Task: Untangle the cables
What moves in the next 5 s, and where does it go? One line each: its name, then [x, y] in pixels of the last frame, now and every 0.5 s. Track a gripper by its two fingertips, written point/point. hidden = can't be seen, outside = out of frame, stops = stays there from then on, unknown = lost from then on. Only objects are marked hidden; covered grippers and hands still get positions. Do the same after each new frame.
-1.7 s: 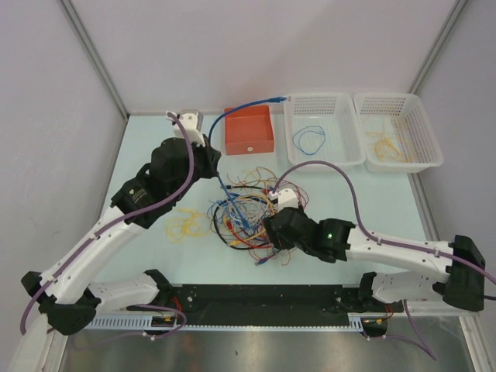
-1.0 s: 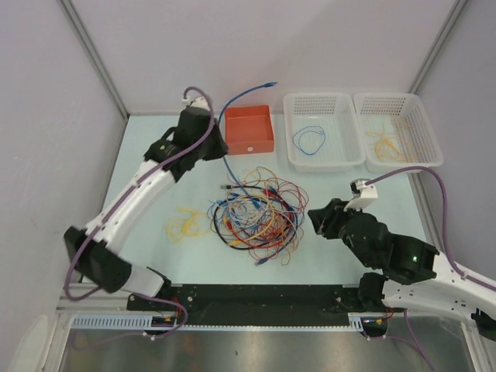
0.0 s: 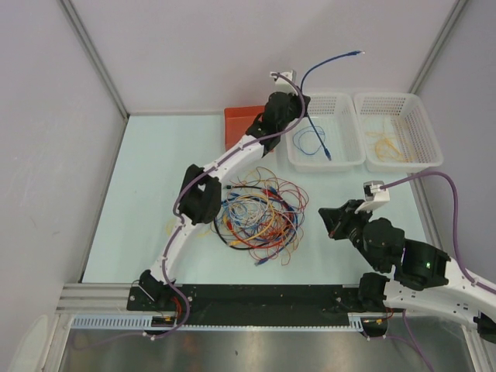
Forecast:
thick blue network cable: [320, 96] [322, 108] [322, 117] stops
short thin orange wire: hidden hidden hidden hidden hidden hidden [267, 195] [266, 198] [265, 200] [264, 201] [252, 166]
long thin orange wire: [281, 231] [281, 231] [281, 231] [281, 231] [281, 231] [275, 223] [274, 215] [274, 215] [274, 215] [274, 215] [283, 235]
robot's left gripper: [307, 97]/[307, 97] [289, 88]/[313, 88] [270, 96]/[300, 97] [210, 192]/[236, 191] [199, 210]/[224, 207] [197, 211]/[222, 208] [188, 200]/[209, 195] [208, 187]/[222, 193] [238, 188]/[248, 203] [256, 199]/[257, 200] [250, 151]/[250, 151]
robot's right gripper: [320, 209]/[320, 209] [324, 208]/[324, 208] [326, 205]/[327, 205] [283, 224]/[292, 222] [267, 235]/[286, 231] [265, 222]/[265, 222] [262, 186]/[262, 186] [261, 190]/[261, 190] [261, 192]/[261, 192] [260, 195]/[260, 195] [269, 196]/[292, 187]

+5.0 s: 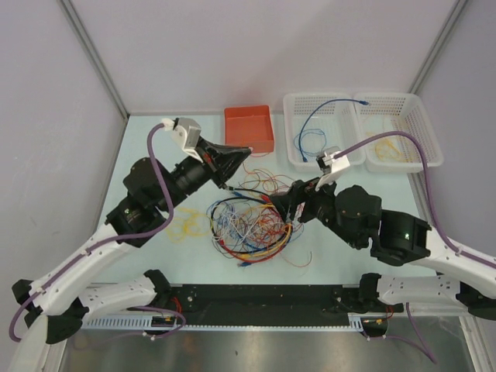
short thin orange wire: [251, 164] [246, 112] [248, 93] [246, 104] [243, 134] stops
long thin orange wire: [284, 236] [284, 236] [284, 236] [284, 236] [284, 236] [284, 236] [284, 236] [284, 228] [283, 216] [281, 214] [280, 213]
robot's left gripper: [250, 149]/[250, 149] [239, 106]/[239, 106] [242, 94]/[242, 94] [238, 97]/[238, 97] [231, 105]/[254, 99] [240, 180]/[264, 183] [224, 202]/[247, 204] [216, 204]/[240, 205] [222, 183]/[240, 191] [256, 187]/[270, 206] [275, 192]/[285, 216]
robot's right gripper: [271, 195]/[293, 186] [285, 201]/[305, 194] [300, 213]/[318, 208] [297, 211]/[315, 208] [291, 212]/[308, 209] [274, 228]/[291, 224] [267, 247]/[278, 243] [274, 220]/[274, 220] [285, 179]/[285, 179] [277, 186]/[277, 186] [278, 187]/[278, 187]

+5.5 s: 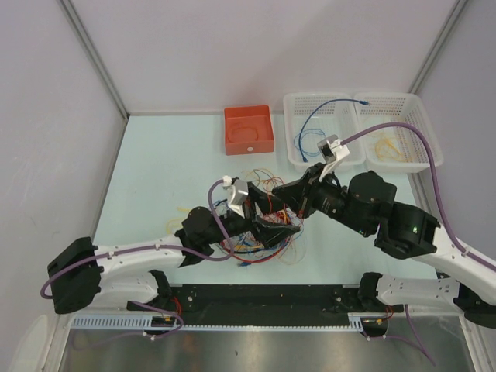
long thin orange wire: [279, 212] [280, 201] [252, 140] [241, 79] [253, 94] [233, 87] [234, 89] [226, 83] [222, 81] [237, 76] [231, 69]
thin yellow wire: hidden hidden hidden hidden hidden hidden [271, 231] [281, 242] [286, 247] stops
robot's left gripper: [292, 204]/[299, 227] [303, 211]/[303, 211] [269, 135]/[269, 135] [255, 34]/[255, 34] [269, 69]/[269, 69] [257, 70]/[257, 70] [248, 61]/[248, 61] [227, 24]/[227, 24] outside [223, 3]/[223, 3] outside
robot's right gripper: [274, 189]/[274, 189] [278, 190]/[291, 183] [322, 180]/[348, 175] [314, 195]/[341, 191] [277, 202]/[304, 194] [245, 195]/[266, 185] [280, 201]/[280, 201] [310, 224]/[310, 224] [313, 230]/[313, 230] [307, 229]/[307, 229] [308, 227]/[308, 227]

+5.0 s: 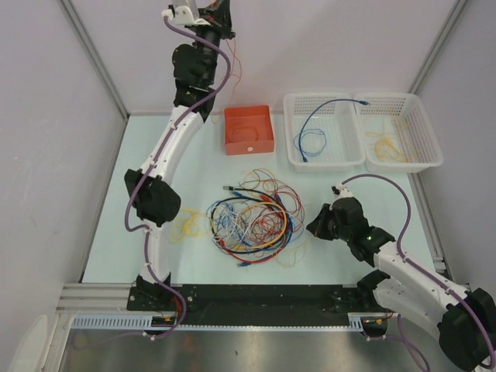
long thin orange wire: [231, 68] [236, 79] [235, 75] [235, 67] [240, 68] [248, 95] [250, 113] [248, 122] [246, 130] stops
thin yellow wire: [288, 249] [288, 247] [288, 247] [288, 247] [288, 247] [288, 247] [288, 247] [288, 247] [288, 247] [291, 228] [295, 201]
robot's left gripper: outside [228, 13]/[228, 13] [225, 6]/[225, 6] outside outside [243, 43]/[243, 43] [249, 74]/[249, 74] [245, 99]/[245, 99] [226, 107]/[245, 101] [240, 166]/[267, 168] [250, 178]/[272, 188]
robot's right gripper: [308, 227]/[308, 227] [308, 226]/[308, 226] [307, 225]/[307, 225] [306, 223]/[306, 223] [308, 224]/[308, 224] [308, 225]/[308, 225] [308, 225]/[308, 225] [308, 227]/[308, 227] [307, 226]/[307, 226] [303, 219]/[303, 219] [307, 177]/[307, 177]

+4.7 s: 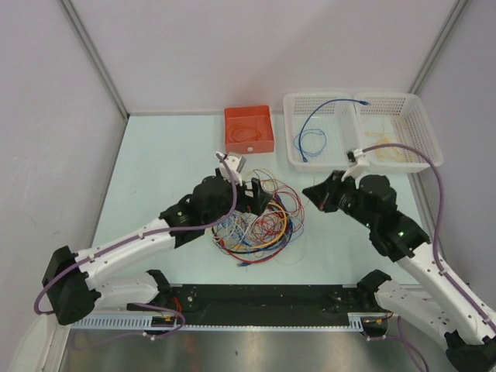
thin yellow wire: [293, 213] [297, 192] [300, 182] [301, 176] [295, 181] [258, 177] [229, 176] [237, 183] [261, 169] [313, 142] [365, 129]
robot's left gripper: [247, 186]/[270, 194] [246, 183]/[267, 192] [250, 190]/[268, 200] [282, 196]/[295, 215] [286, 184]/[291, 187] [262, 152]/[262, 152] [259, 154]/[259, 154] [266, 161]/[266, 161] [258, 162]/[267, 165] [214, 168]/[239, 167] [210, 184]/[235, 182]
robot's right gripper: [304, 190]/[304, 190] [310, 174]/[310, 174] [327, 140]/[327, 140] [314, 144]/[314, 144] [307, 156]/[307, 156] [303, 167]/[324, 164] [274, 189]/[290, 180] [256, 188]/[271, 177] [263, 173]/[263, 173] [341, 125]/[341, 125] [404, 113]/[404, 113]

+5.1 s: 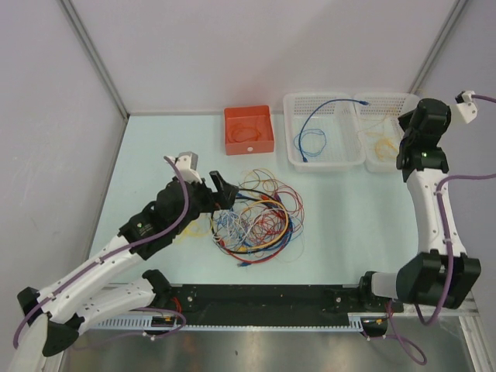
tangle of multicoloured cables: [255, 219] [255, 219] [255, 219] [255, 219] [255, 219] [254, 219] [252, 220] [247, 223] [243, 225] stops
thin yellow wire: [377, 128] [387, 136] [390, 144] stops
robot's left gripper: [211, 189]/[236, 187] [213, 202]/[238, 200] [214, 204]/[239, 202] [211, 210]/[235, 208] [215, 220]/[238, 217] [216, 219]/[238, 216] [214, 219]/[236, 216] [208, 209]/[230, 207] [207, 198]/[229, 197] [240, 206]/[258, 209] [251, 210]/[261, 212]
robot's right gripper: [414, 112]/[414, 112] [428, 115]/[429, 116] [380, 87]/[394, 110] [254, 181]/[278, 180] [281, 223]/[302, 221] [284, 235]/[298, 234] [284, 231]/[284, 231] [272, 207]/[272, 207] [262, 210]/[262, 210] [264, 217]/[264, 217] [266, 215]/[266, 215]

